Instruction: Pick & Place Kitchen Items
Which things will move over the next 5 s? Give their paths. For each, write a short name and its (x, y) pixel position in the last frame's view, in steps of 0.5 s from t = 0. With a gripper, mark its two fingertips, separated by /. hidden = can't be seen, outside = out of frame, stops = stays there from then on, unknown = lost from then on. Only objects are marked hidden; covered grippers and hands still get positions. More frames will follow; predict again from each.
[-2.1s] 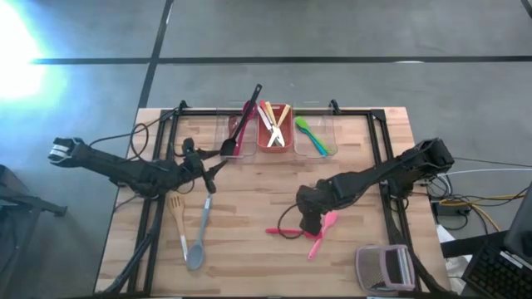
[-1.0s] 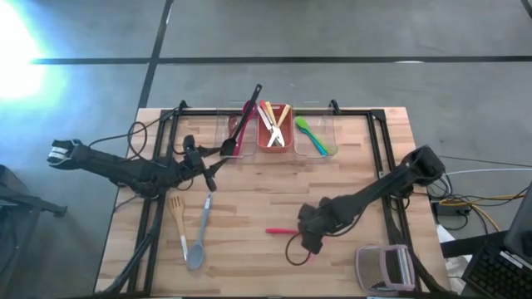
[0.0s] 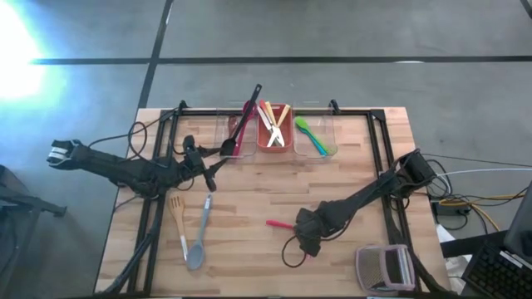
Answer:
red silicone spatula: (296, 228) (297, 223) (297, 223) (298, 222) (303, 207) (308, 175) (315, 142) (318, 124) (316, 126) (317, 133) (316, 135)
robot's right gripper: (309, 233)/(314, 224) (311, 230)/(313, 226) (312, 233)/(314, 229) (312, 232)/(314, 229) (319, 220)/(321, 217) (321, 188)/(323, 186) (327, 157)/(329, 156) (329, 144)/(332, 143) (326, 140)/(329, 139) (325, 145)/(328, 143) (324, 148)/(327, 147)

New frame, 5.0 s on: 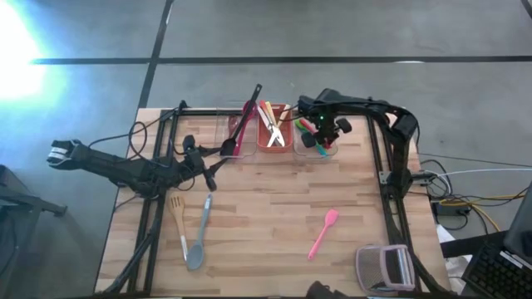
robot's left gripper: (223, 147)/(227, 156) (223, 147)/(227, 156) (223, 147)/(227, 156) (223, 147)/(227, 156) (223, 147)/(227, 156) (223, 148)/(227, 157) (221, 161)/(224, 169) (206, 184)/(211, 191) (188, 210)/(195, 215) (194, 229)/(199, 234) (195, 236)/(200, 240)
robot's right gripper: (324, 148)/(327, 147) (324, 151)/(326, 150) (319, 153)/(327, 150) (317, 149)/(325, 145) (316, 137)/(324, 133) (325, 130)/(331, 126) (323, 132)/(328, 129) (328, 140)/(331, 137) stops

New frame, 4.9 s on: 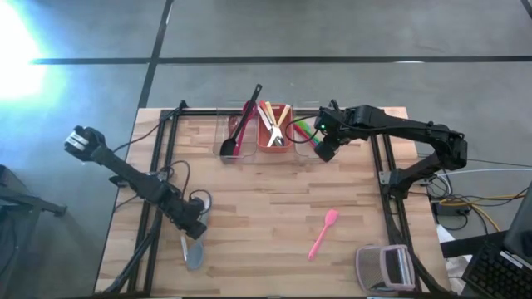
grey serving spoon: (199, 238) (200, 238) (203, 238) (212, 237) (213, 237) (216, 236) (221, 230) (227, 225) (232, 195) (236, 162) (237, 144)
robot's left gripper: (195, 235)/(200, 239) (201, 243)/(205, 247) (202, 243)/(207, 248) (208, 243)/(209, 244) (208, 244)/(209, 245) (213, 241)/(214, 242) (219, 235)/(219, 236) (224, 232)/(224, 233) (233, 203)/(233, 205) (235, 167)/(235, 168) (232, 140)/(233, 141)

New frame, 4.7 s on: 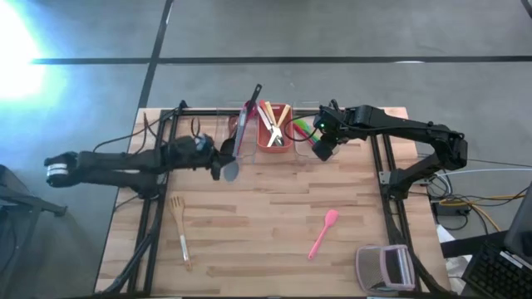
grey serving spoon: (237, 148) (237, 141) (237, 134) (237, 129) (238, 132) (235, 136) stops
robot's left gripper: (234, 156)/(235, 157) (232, 131)/(233, 132) (238, 123)/(239, 124) (236, 132)/(237, 133) (237, 137)/(238, 137) (233, 137)/(240, 140) (235, 125)/(240, 130) (222, 129)/(224, 138) (221, 144)/(220, 155) stops
robot's right gripper: (325, 140)/(329, 135) (325, 140)/(329, 136) (325, 140)/(329, 135) (325, 140)/(329, 136) (325, 140)/(329, 136) (325, 140)/(329, 136) (325, 141)/(330, 136) (326, 143)/(330, 139) (325, 167)/(330, 163) (328, 199)/(337, 193) (330, 219)/(344, 212)

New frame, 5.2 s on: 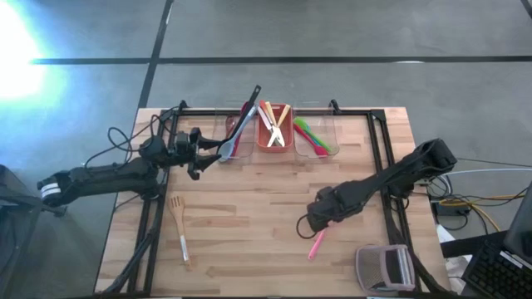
pink silicone spatula: (324, 232) (324, 232) (324, 232) (324, 232) (334, 230) (341, 230) (342, 230) (340, 227) (336, 223) (326, 195) (318, 147)
robot's right gripper: (323, 224)/(336, 218) (322, 223)/(338, 217) (322, 220)/(339, 215) (323, 220)/(339, 216) (329, 219)/(338, 216) (336, 219)/(337, 219) (336, 219)/(336, 219) (334, 219)/(334, 218) (328, 208)/(328, 208) (318, 184)/(319, 184) (312, 138)/(313, 138)

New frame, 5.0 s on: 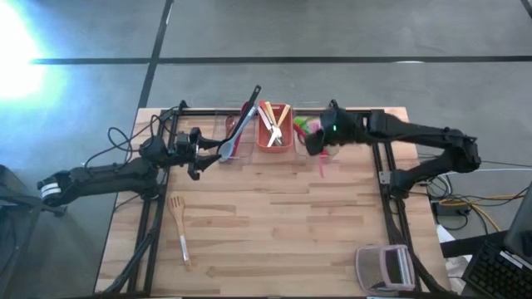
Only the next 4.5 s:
pink silicone spatula: (318, 147) (317, 139) (316, 131) (316, 123) (315, 124) (313, 125) (312, 126) stops
robot's right gripper: (312, 138)/(313, 138) (309, 115)/(309, 114) (305, 107)/(306, 107) (306, 115)/(307, 115) (306, 120)/(306, 120) (304, 124)/(304, 123) (302, 128)/(303, 128) (303, 134)/(303, 134) (298, 128)/(300, 127) (296, 129)/(302, 126)

